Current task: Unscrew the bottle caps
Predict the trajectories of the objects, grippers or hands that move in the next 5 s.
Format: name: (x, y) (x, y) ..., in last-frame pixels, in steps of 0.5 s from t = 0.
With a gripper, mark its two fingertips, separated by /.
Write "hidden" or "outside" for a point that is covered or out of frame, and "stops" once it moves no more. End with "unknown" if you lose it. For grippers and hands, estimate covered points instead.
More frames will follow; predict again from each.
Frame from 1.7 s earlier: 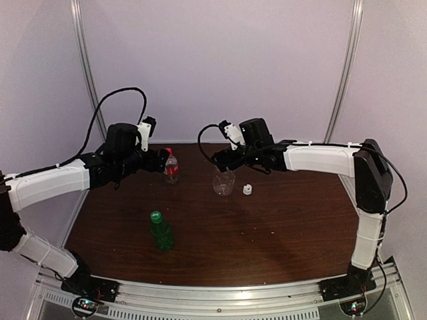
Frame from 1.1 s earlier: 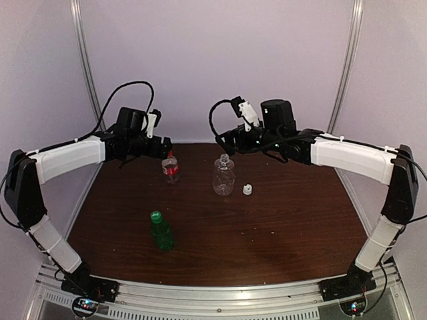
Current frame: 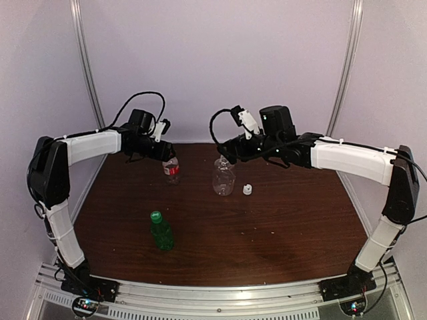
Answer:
clear bottle with red label: (171, 168) (173, 169) (187, 161) (203, 166) (211, 171) (213, 169) (213, 172) (212, 173) (211, 170) stops
red bottle cap: (169, 151) (169, 152) (178, 141) (191, 142) (197, 146) (198, 143) (199, 146) (200, 145) (201, 141) stops
robot's left gripper: (162, 152)/(175, 155) (167, 153)/(173, 155) (174, 139)/(180, 142) (193, 142)/(196, 146) (200, 146)/(201, 151) (201, 145)/(203, 149) (203, 145)/(204, 149) (201, 139)/(204, 150) (206, 138)/(206, 142) stops
robot's right gripper: (219, 149)/(240, 139) (219, 151)/(240, 141) (214, 150)/(230, 137) (213, 166)/(217, 149) (213, 177)/(212, 159) (212, 177)/(211, 163) (210, 178)/(209, 167) stops

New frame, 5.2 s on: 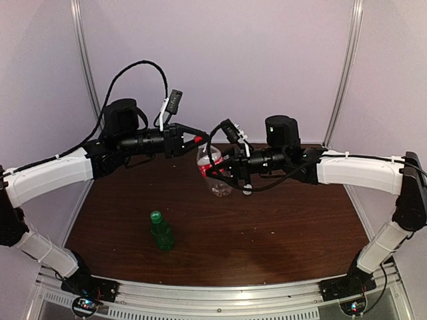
clear bottle with red label: (211, 167) (212, 159) (214, 163) (214, 173) (212, 176) (213, 165) (213, 161) (212, 171) (211, 173) stops
red bottle cap: (201, 139) (200, 133) (202, 135) (202, 144) (201, 145) (201, 137) (202, 135) (200, 145) (199, 146) (196, 146) (195, 145)
robot's left gripper: (205, 135)/(207, 137) (202, 129)/(208, 129) (185, 118)/(198, 128) (196, 130)/(196, 146) (206, 139)/(204, 146) (206, 133)/(208, 136) (202, 131)/(208, 131) (188, 121)/(198, 128) (194, 128)/(189, 141) (206, 143)/(202, 152) (206, 140)/(203, 149)
robot's right gripper: (206, 174)/(208, 165) (203, 164)/(212, 154) (208, 168)/(213, 157) (211, 182)/(208, 170) (210, 184)/(206, 173) (208, 173)/(209, 162) (208, 166)/(213, 156) (208, 177)/(211, 165) (209, 182)/(206, 171) (207, 183)/(202, 173) (206, 183)/(202, 173)

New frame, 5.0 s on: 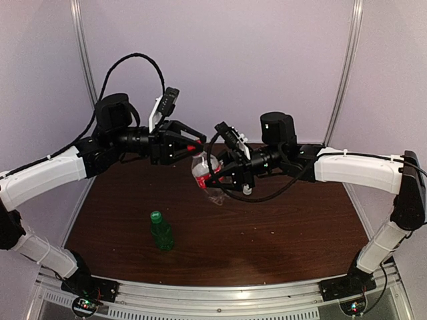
clear bottle with red label: (208, 175) (208, 174) (212, 158) (214, 162) (215, 169) (212, 178) (211, 180) (212, 168) (214, 161) (217, 162) (212, 173)
red bottle cap: (195, 145) (195, 143) (200, 130) (202, 135) (202, 144) (199, 151) (198, 150) (200, 138) (202, 132) (206, 134) (200, 146)
robot's left gripper: (205, 139)/(202, 148) (203, 137)/(202, 142) (204, 122)/(210, 124) (202, 126)/(214, 129) (190, 122)/(198, 135) (202, 140)/(199, 153) (206, 144)/(204, 151) (205, 133)/(207, 137) (205, 123)/(212, 124) (194, 125)/(207, 131) (198, 132)/(194, 151)
robot's right gripper: (206, 183)/(202, 173) (205, 182)/(202, 172) (206, 163)/(211, 153) (209, 163)/(216, 153) (210, 177)/(212, 166) (210, 188)/(206, 177) (210, 188)/(205, 178) (207, 175)/(208, 164) (207, 161)/(215, 152) (210, 164)/(216, 154) (210, 182)/(207, 170)

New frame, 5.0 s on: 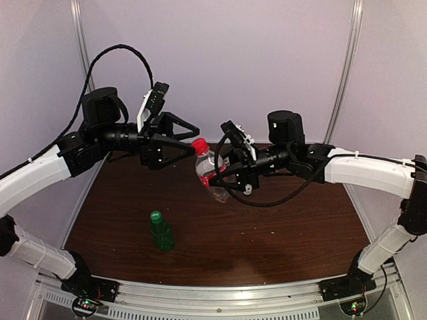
clear bottle with red label: (212, 173) (210, 179) (209, 173) (210, 160) (212, 162) (210, 174) (208, 180) (207, 175) (209, 165) (210, 163) (214, 161)
red bottle cap: (200, 146) (198, 150) (197, 144) (197, 133) (200, 135) (198, 147) (195, 151) (195, 145) (196, 135) (199, 134) (204, 132)
robot's left gripper: (198, 132)/(194, 151) (205, 143)/(201, 156) (205, 141)/(203, 148) (201, 129)/(206, 130) (197, 129)/(209, 130) (189, 125)/(195, 137) (198, 141)/(194, 156) (201, 146)/(198, 153) (201, 128)/(206, 130) (203, 129)/(211, 131) (190, 125)/(204, 131)
robot's right gripper: (210, 182)/(207, 170) (209, 189)/(204, 178) (206, 183)/(203, 172) (203, 165)/(209, 156) (205, 167)/(212, 158) (206, 182)/(207, 171) (207, 190)/(202, 179) (205, 188)/(200, 178) (202, 166)/(206, 156) (203, 166)/(210, 157) (208, 165)/(213, 154)

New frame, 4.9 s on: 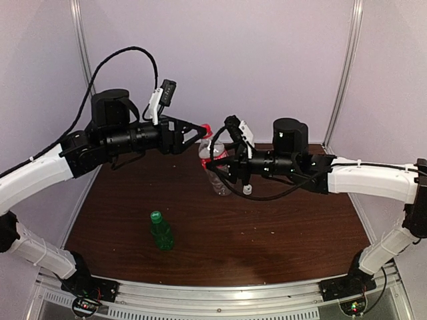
clear bottle with red label: (214, 159) (212, 175) (210, 181) (209, 183) (209, 181) (209, 161) (216, 158) (224, 157) (244, 154) (260, 152) (260, 155)
red bottle cap: (205, 131) (202, 145) (199, 151) (198, 153) (196, 151) (196, 128) (195, 125) (184, 127) (194, 161) (201, 193) (199, 208)
robot's left gripper: (192, 126)/(205, 131) (189, 124)/(187, 144) (205, 145)/(196, 164) (205, 144)/(198, 158) (205, 146)/(201, 154) (200, 123)/(205, 125) (200, 123)/(207, 123) (181, 120)/(188, 120) (191, 153)/(198, 156) (202, 191)/(207, 194) (198, 202)/(204, 206)
robot's right gripper: (207, 165)/(213, 155) (210, 183)/(207, 170) (210, 190)/(203, 179) (209, 193)/(202, 182) (208, 192)/(201, 182) (202, 164)/(208, 154) (206, 160)/(217, 151) (218, 161)/(229, 151) (246, 150)/(257, 144) (251, 157)/(262, 152) (251, 159)/(261, 154)

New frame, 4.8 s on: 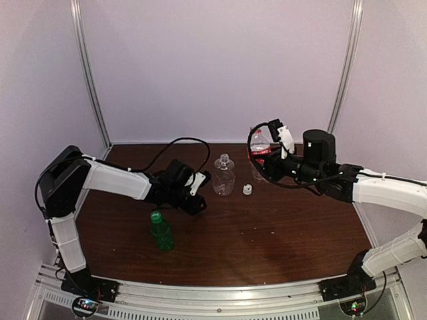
clear bottle with red label: (260, 155) (260, 156) (256, 159) (244, 171) (232, 182) (230, 184) (225, 182) (203, 176) (195, 178) (195, 183) (195, 184)
robot's left gripper: (199, 203)/(205, 207) (198, 202)/(204, 206) (194, 197)/(206, 206) (194, 152)/(208, 164) (216, 149)/(223, 158) (224, 158)/(226, 162) (223, 159)/(225, 162) (197, 153)/(203, 156) (192, 162)/(199, 165) (193, 166)/(200, 169) (190, 165)/(202, 171)
robot's right gripper: (251, 158)/(262, 153) (251, 160)/(261, 155) (249, 162)/(258, 156) (238, 176)/(244, 168) (225, 190)/(228, 181) (223, 190)/(227, 181) (222, 191)/(229, 176) (226, 183)/(241, 167) (228, 184)/(243, 169) stops

